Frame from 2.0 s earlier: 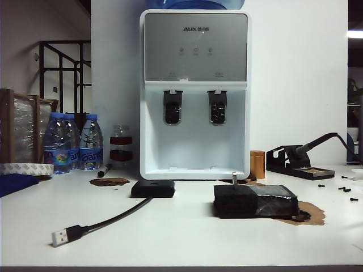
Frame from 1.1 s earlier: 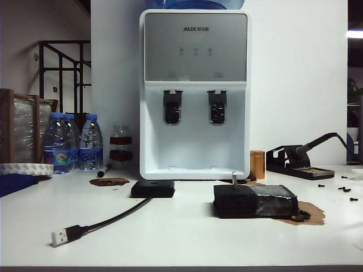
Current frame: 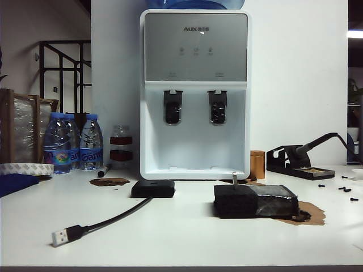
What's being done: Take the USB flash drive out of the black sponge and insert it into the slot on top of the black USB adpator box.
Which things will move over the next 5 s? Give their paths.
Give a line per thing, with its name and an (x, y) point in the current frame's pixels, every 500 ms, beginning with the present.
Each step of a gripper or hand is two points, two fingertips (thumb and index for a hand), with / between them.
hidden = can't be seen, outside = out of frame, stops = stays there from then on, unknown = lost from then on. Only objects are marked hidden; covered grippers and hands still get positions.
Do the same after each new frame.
robot's left gripper: outside outside outside (126, 80)/(126, 80) (173, 124)/(173, 124) (211, 135)/(211, 135) (210, 153)/(210, 153) (220, 167)/(220, 167) (215, 184)/(215, 184) (216, 183)/(216, 183) (228, 183)/(228, 183)
robot's right gripper: outside outside outside outside (233, 10)/(264, 18) (232, 114)/(263, 121) (197, 145)/(224, 147) (218, 155)/(244, 156) (216, 167)/(241, 167) (216, 140)/(245, 135) (220, 166)/(249, 165)

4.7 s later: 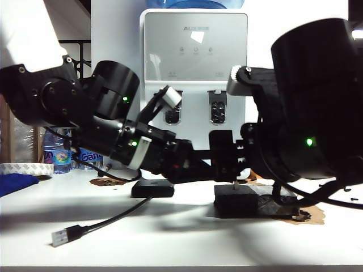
black taped sponge: (256, 202) (254, 201) (249, 199) (244, 198) (243, 198) (243, 198) (241, 198) (225, 185) (203, 171) (201, 184) (201, 184)
robot's left gripper: (221, 176)/(221, 176) (226, 186)/(226, 186) (215, 185)/(215, 185) (213, 184)/(213, 184) (208, 181)/(208, 181) (211, 178)/(211, 178) (214, 187)/(214, 187) (214, 194)/(214, 194) (232, 213)/(232, 213) (226, 179)/(226, 179) (173, 153)/(173, 153)
robot's right gripper: (214, 158)/(242, 157) (222, 178)/(251, 176) (213, 181)/(240, 180) (209, 174)/(236, 172) (212, 171)/(229, 169) (214, 178)/(230, 179) (213, 179)/(218, 179) (211, 171)/(214, 171) (201, 107)/(205, 107) (203, 96)/(207, 96) (211, 20)/(215, 20)

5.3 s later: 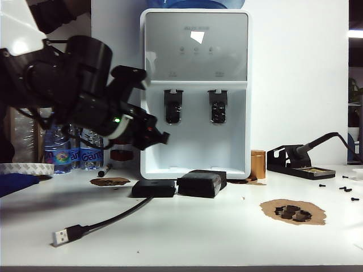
silver USB flash drive: hidden hidden hidden hidden hidden hidden (179, 10) (156, 78) (152, 108) (155, 142) (155, 155)
black taped sponge: (201, 184) (201, 184) (201, 184) (252, 193) (300, 203) stops
robot's left gripper: (163, 138)/(163, 138) (182, 155)/(182, 155) (191, 174)/(191, 174) (246, 191)/(246, 191) (203, 130)/(203, 130) (83, 96)/(83, 96) (76, 70)/(76, 70) (68, 129)/(68, 129) (6, 65)/(6, 65) (53, 82)/(53, 82) (81, 90)/(81, 90)
robot's right gripper: outside outside outside outside outside outside (166, 13)/(167, 16) (148, 77)/(148, 78) (141, 106)/(142, 106) (149, 141)/(149, 141) (147, 153)/(148, 153)

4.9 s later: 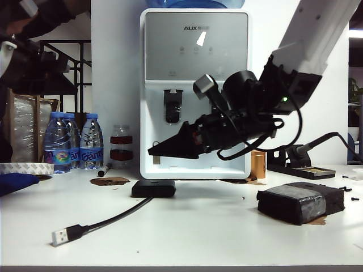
silver USB flash drive: (156, 152) (153, 164) (151, 168) (156, 171) (157, 171) (155, 175) (155, 175) (154, 176) (153, 178) hidden (154, 178)
grey smartphone: hidden (45, 16) (51, 26) (54, 33) (54, 35) (52, 37) (52, 38) (52, 38) (50, 38) (47, 39) (21, 21)
human hand: (17, 8)/(34, 10) (30, 11)/(44, 12) (39, 21)/(53, 24) (43, 28)/(57, 34) (43, 29)/(57, 36) (42, 31)/(56, 39) (41, 32)/(55, 40) (41, 32)/(55, 40) (40, 32)/(54, 40) (39, 32)/(54, 39) (22, 12)/(38, 14)
robot's left gripper: (77, 91)/(77, 91) (84, 95)/(84, 95) (86, 97)/(86, 97) (96, 99)/(96, 99) (96, 99)/(96, 99) (96, 99)/(96, 99) (96, 99)/(96, 99) (98, 99)/(98, 99) (98, 99)/(98, 99) (62, 62)/(62, 62) outside
robot's right gripper: (148, 152)/(149, 152) (145, 166)/(145, 165) (141, 167)/(141, 167) (148, 170)/(148, 169) (149, 171)/(150, 171) (147, 175)/(147, 174) (147, 176)/(147, 175) (147, 180)/(147, 180) (142, 184)/(143, 184) (136, 189)/(138, 183) (135, 183)/(141, 178)

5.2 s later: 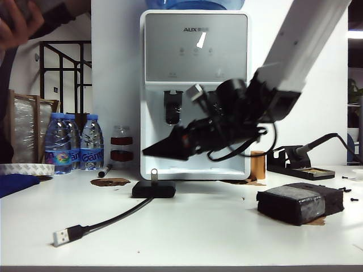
robot's right gripper: (139, 156)/(145, 154) (157, 63)/(167, 67) outside outside outside outside outside outside outside outside outside

